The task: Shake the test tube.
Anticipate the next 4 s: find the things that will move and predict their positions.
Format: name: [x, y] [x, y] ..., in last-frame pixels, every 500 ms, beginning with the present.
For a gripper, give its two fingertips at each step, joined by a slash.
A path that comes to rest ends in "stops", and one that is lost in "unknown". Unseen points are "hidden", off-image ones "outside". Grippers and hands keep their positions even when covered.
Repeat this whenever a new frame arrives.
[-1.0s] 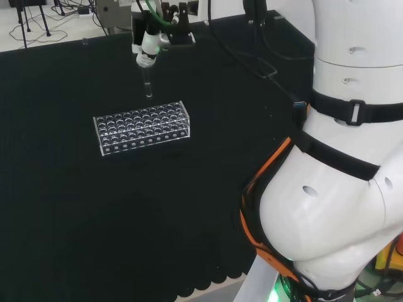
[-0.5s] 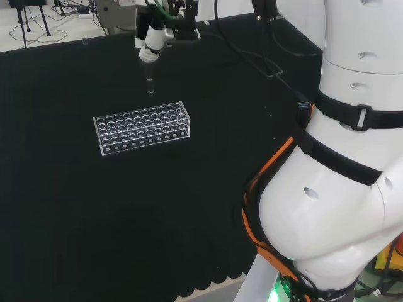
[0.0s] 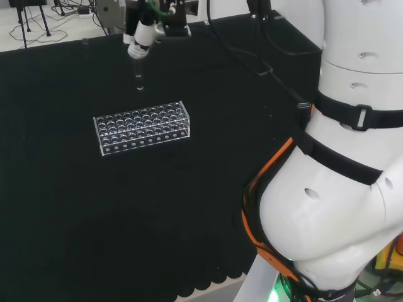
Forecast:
clear test tube: [137, 69] [110, 67] [148, 69] [182, 67] [156, 67] [129, 67] [132, 67] [153, 65] [175, 64]
robot gripper: [136, 55]/[133, 48] [110, 53]/[106, 46] [147, 56]/[143, 49] [179, 55]/[176, 48] [154, 54]/[151, 48] [129, 54]/[125, 47] [131, 54]/[128, 47] [152, 53]/[148, 46] [173, 52]/[169, 46]

